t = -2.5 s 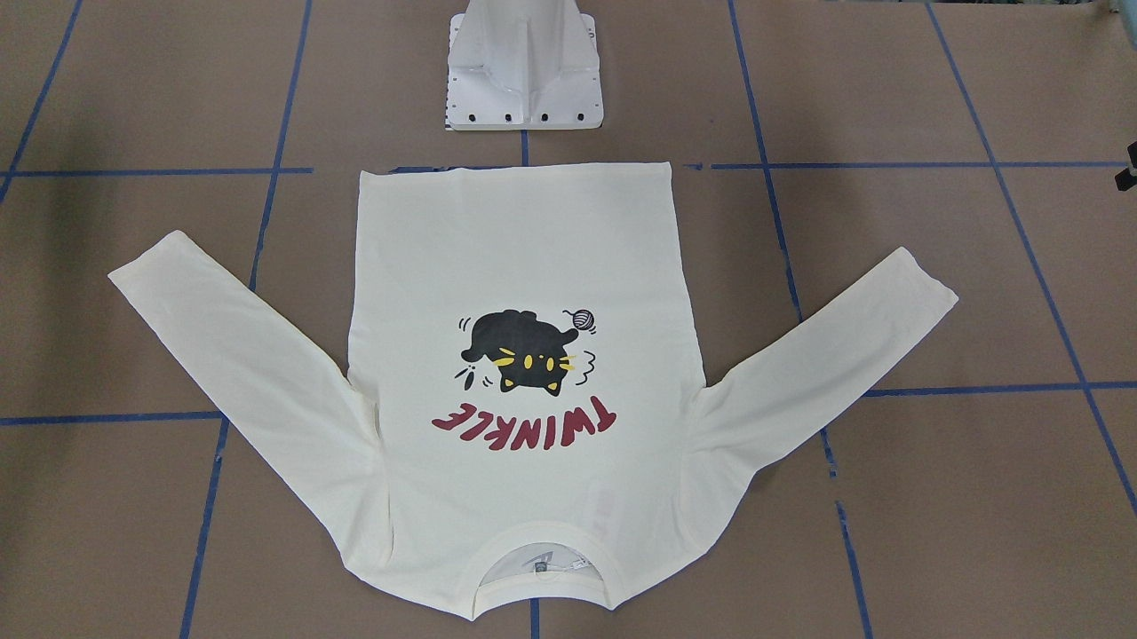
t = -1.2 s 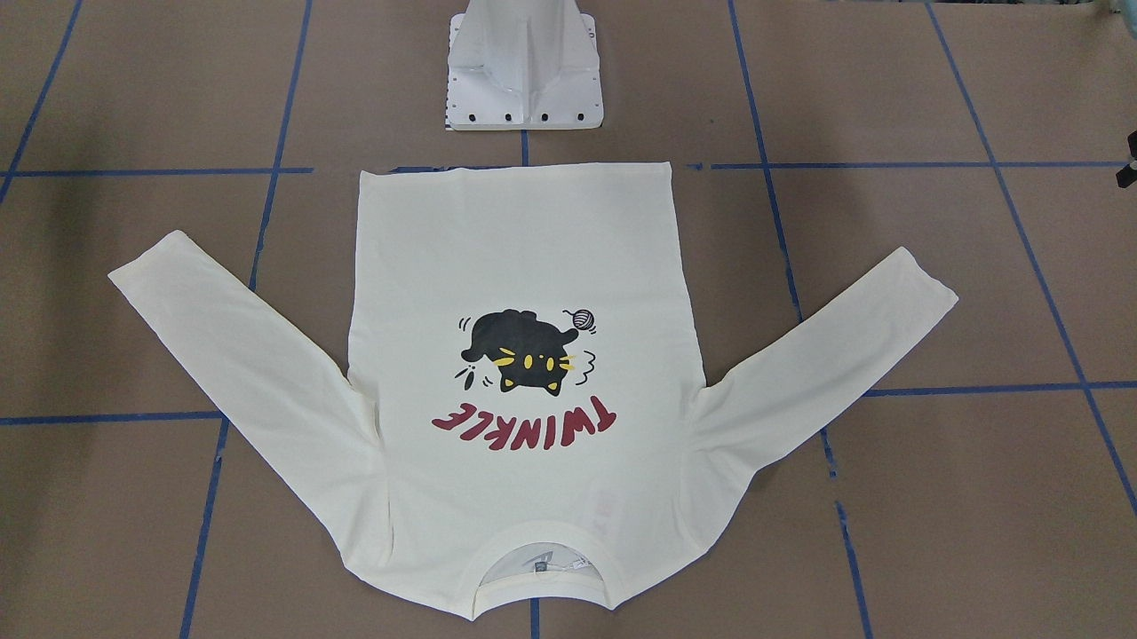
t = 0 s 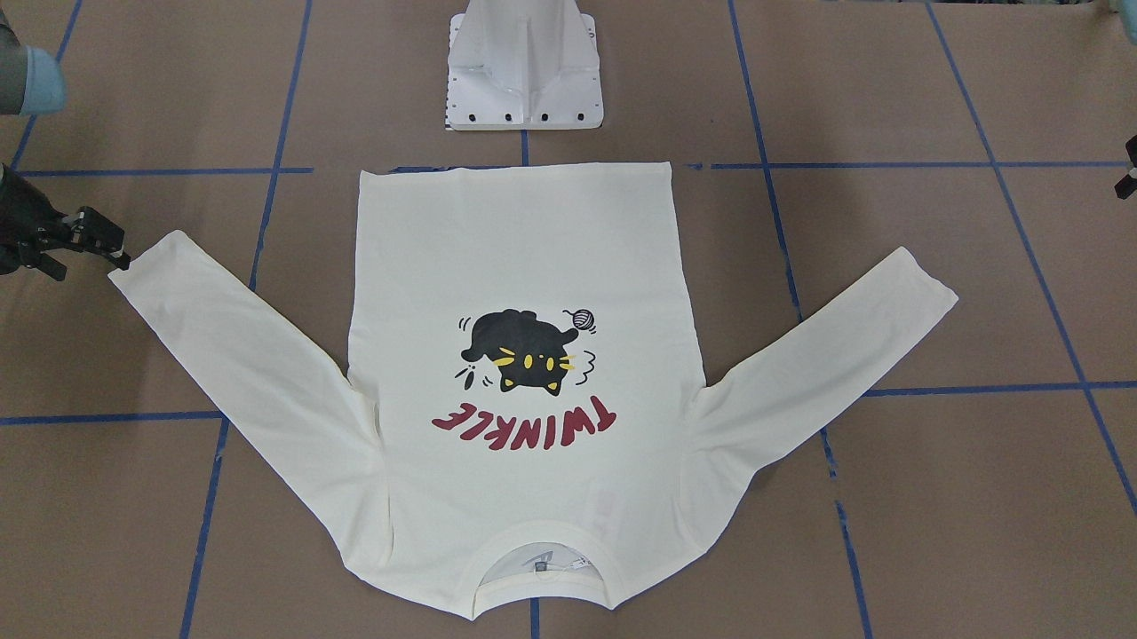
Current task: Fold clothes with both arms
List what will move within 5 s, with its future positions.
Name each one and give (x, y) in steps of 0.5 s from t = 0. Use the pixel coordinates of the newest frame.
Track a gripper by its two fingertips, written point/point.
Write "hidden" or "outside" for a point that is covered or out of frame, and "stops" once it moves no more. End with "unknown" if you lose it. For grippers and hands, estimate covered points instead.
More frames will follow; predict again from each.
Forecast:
white long-sleeved shirt: (529, 390) (529, 390) (529, 390) (530, 390) (531, 390) (544, 391) (558, 392) (567, 392) stops
robot's left gripper: outside/(1120, 196) outside/(1122, 203) outside/(1122, 202) outside/(1122, 203) outside/(1122, 202) outside/(1122, 203) outside/(1122, 204) outside/(1120, 204) (1130, 236)/(1060, 212) (1025, 277)/(964, 269) (996, 290)/(941, 286)
robot's right gripper: (125, 266)/(66, 276) (131, 274)/(76, 280) (137, 276)/(92, 280) (139, 275)/(102, 279) (131, 272)/(130, 272) (239, 279)/(239, 279) (444, 280)/(443, 280) (680, 298)/(677, 298) (749, 304)/(704, 303) (641, 332)/(578, 324) (388, 330)/(335, 321)

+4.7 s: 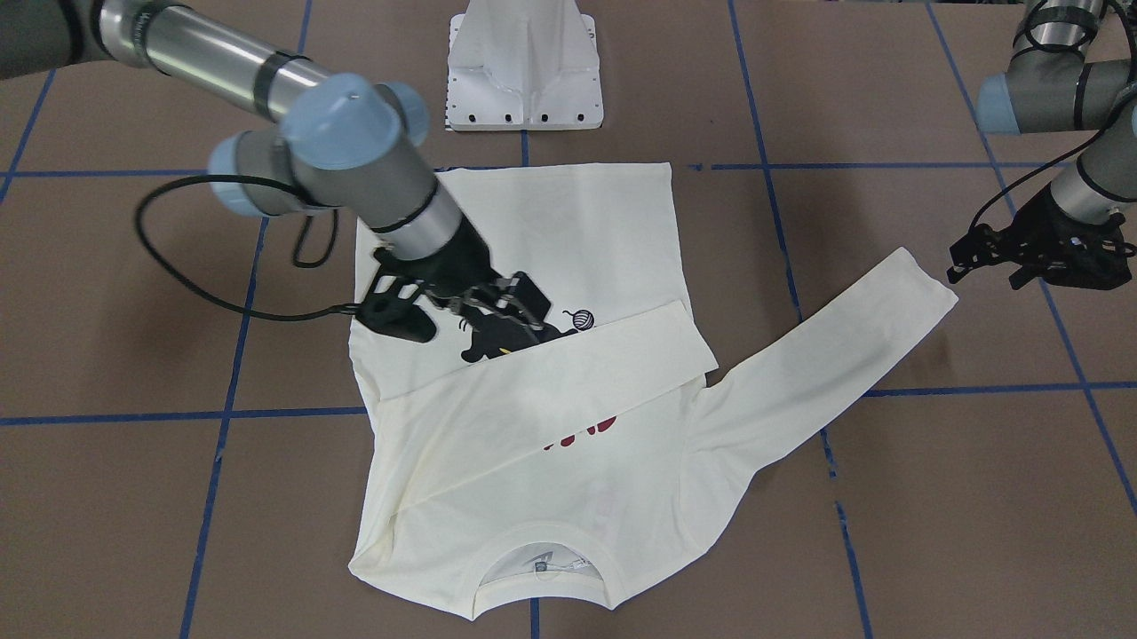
white long-sleeved shirt: (572, 390) (572, 390) (572, 390) (572, 390) (572, 390) (572, 390) (560, 391) (547, 392) (537, 392) stops
robot's left gripper: (1009, 285)/(951, 279) (992, 291)/(939, 287) (983, 295)/(933, 290) (979, 300)/(929, 295) (969, 301)/(926, 297) (940, 297)/(934, 296) (892, 277)/(890, 277) (701, 278)/(700, 278) (463, 303)/(461, 303) (391, 312)/(379, 311) (453, 324)/(394, 317)
robot's right gripper: (543, 336)/(485, 326) (360, 326)/(308, 318) (345, 317)/(293, 310) (343, 316)/(292, 309) (343, 316)/(292, 309) (342, 315)/(290, 308) (309, 302)/(259, 296) (190, 306)/(139, 304) (137, 295)/(86, 297) (134, 289)/(83, 290) (219, 281)/(166, 282)

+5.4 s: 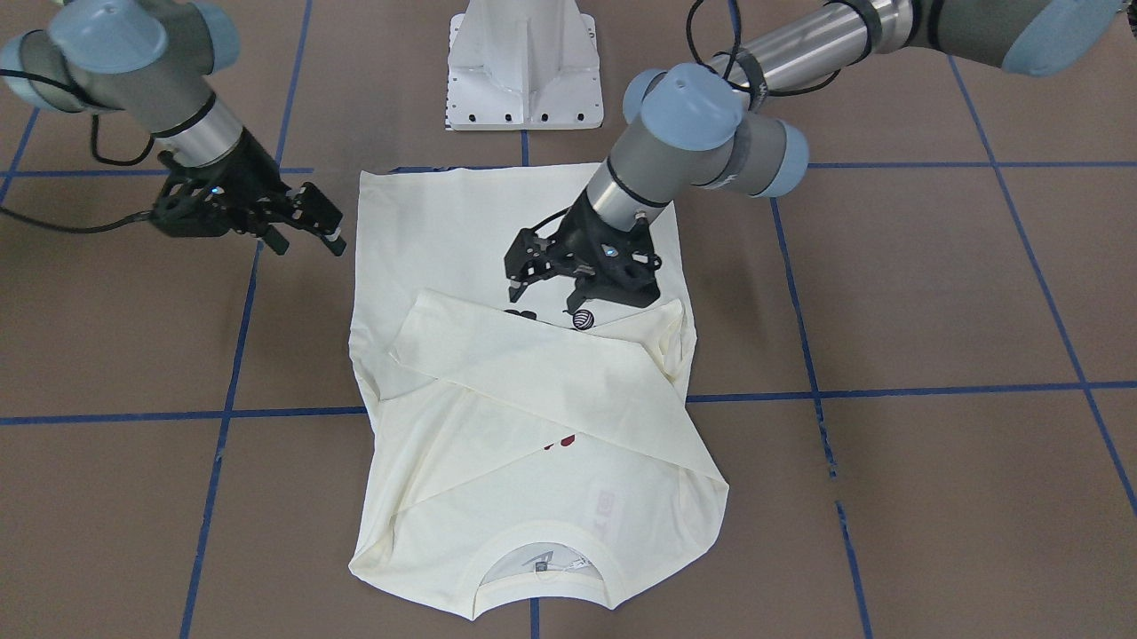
robot's left gripper: (568, 308)/(514, 297) (643, 286)/(593, 274) (649, 287)/(597, 274) (651, 287)/(597, 275) (652, 287)/(597, 275) (652, 286)/(598, 276) (657, 245)/(609, 249) (675, 191)/(635, 204) (681, 174)/(648, 188) (682, 168)/(653, 181) (675, 167)/(654, 176)
robot's right gripper: (342, 251)/(289, 251) (411, 204)/(364, 200) (411, 192)/(370, 186) (390, 190)/(354, 183) (381, 184)/(351, 178) (369, 179)/(369, 179) stops

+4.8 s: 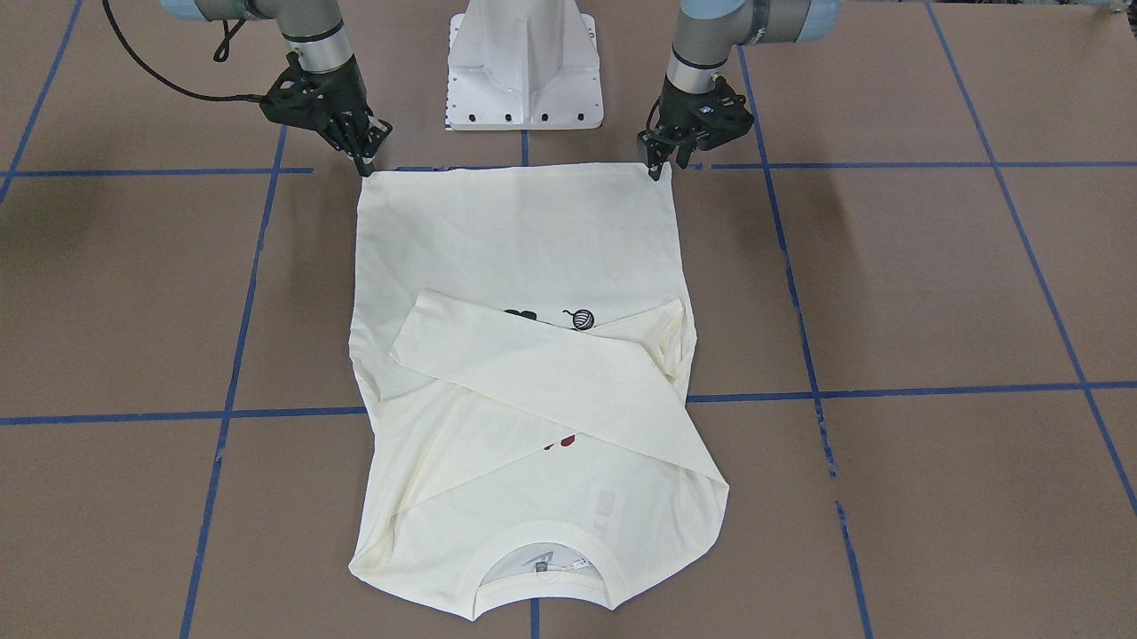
white long-sleeved shirt: (533, 392) (535, 389) (536, 386) (536, 394) (535, 402) (537, 413) (542, 428) (545, 440) (545, 440) (545, 440) (533, 424)
robot's left gripper: (679, 167)/(653, 179) (669, 167)/(658, 171) (658, 149)/(657, 149) (644, 108)/(643, 108) (651, 211)/(649, 211) (704, 357)/(703, 357) (756, 449)/(755, 449) (763, 458)/(746, 463) (768, 418)/(729, 425) (767, 400)/(728, 406) (765, 400)/(726, 405)
robot's right gripper: (368, 175)/(368, 175) (368, 176)/(368, 176) (367, 167)/(367, 167) (355, 126)/(355, 126) (357, 216)/(357, 216) (335, 370)/(334, 370) (337, 466)/(337, 466) (359, 473)/(345, 467) (382, 368)/(334, 349) (397, 337)/(358, 310) (393, 336)/(365, 313)

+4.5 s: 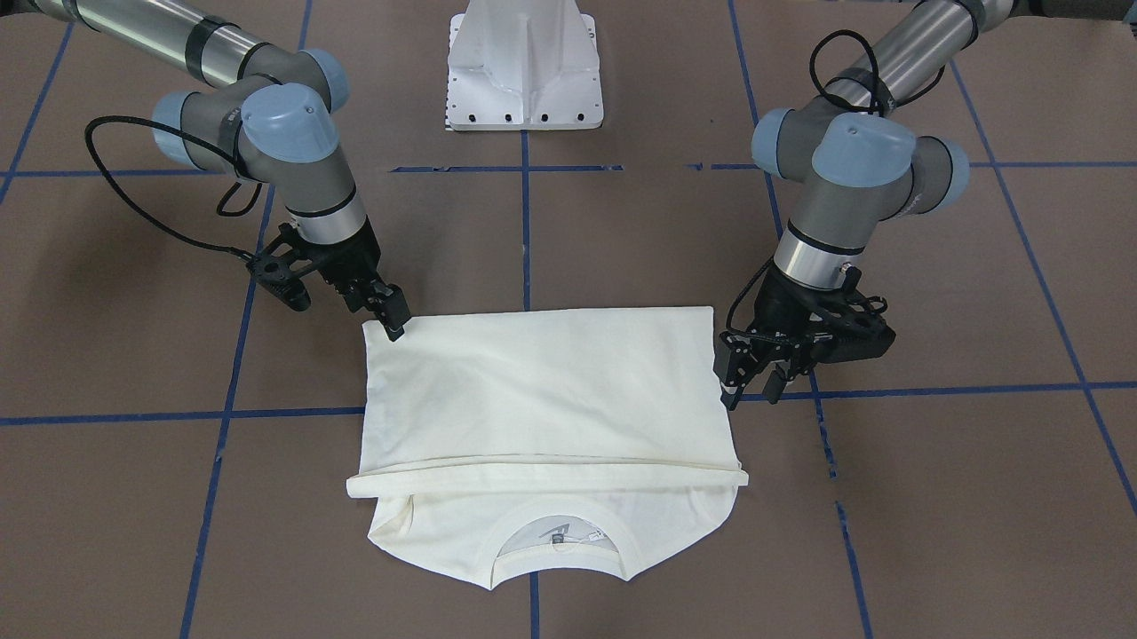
white long-sleeved shirt: (545, 440) (532, 423) (518, 405) (505, 387) (466, 311) (428, 238) (428, 238) (428, 238) (429, 239) (456, 279) (483, 318)
robot's left gripper: (767, 400)/(727, 406) (765, 400)/(726, 405) (767, 400)/(728, 406) (762, 398)/(724, 403) (708, 347)/(667, 349) (651, 254)/(603, 260) (623, 227)/(580, 237) (610, 235)/(577, 247) (602, 242)/(588, 248) (618, 261)/(617, 262) (637, 362)/(635, 362)
robot's right gripper: (397, 337)/(359, 310) (392, 336)/(365, 314) (374, 322)/(373, 321) (365, 241)/(364, 241) (373, 88)/(371, 87) (379, 67)/(361, 62) (364, 167)/(323, 148) (345, 207)/(307, 184) (344, 217)/(306, 192) (345, 219)/(307, 194) (364, 220)/(325, 197)

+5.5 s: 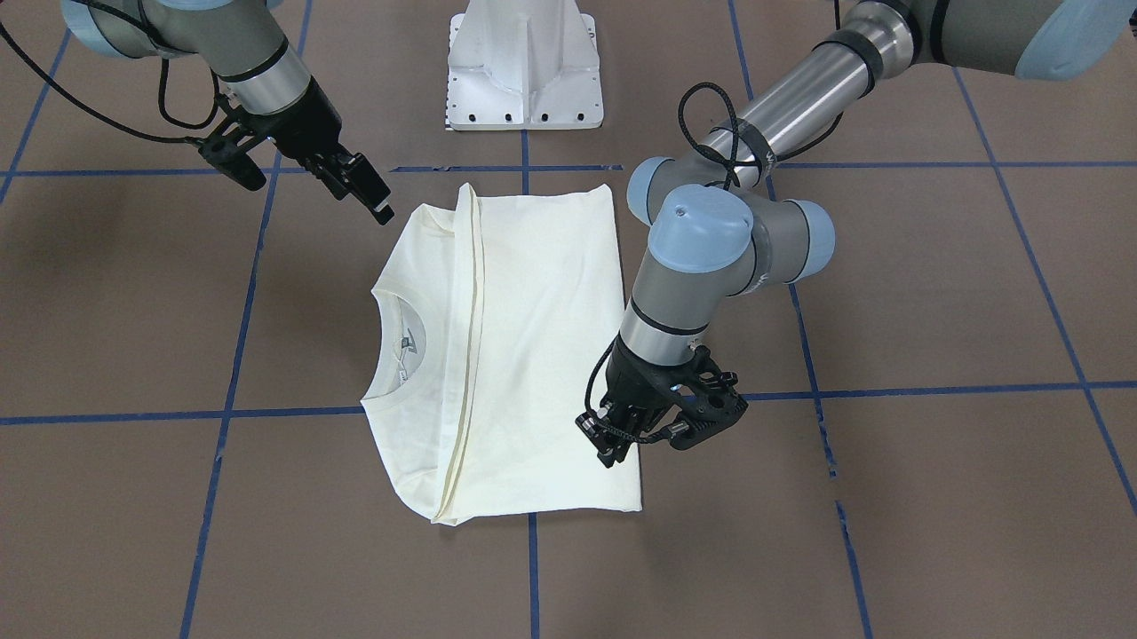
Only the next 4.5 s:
robot's left gripper: (612, 456)/(607, 459) (671, 328)/(637, 334) (690, 303)/(656, 308) stops
robot's right gripper: (388, 221)/(347, 199) (449, 229)/(400, 213) (479, 213)/(420, 209) (482, 214)/(425, 217) (464, 218)/(407, 222) (389, 202)/(329, 209) (437, 198)/(378, 190) (459, 215)/(415, 193) (455, 221)/(418, 200) (445, 218)/(432, 211)

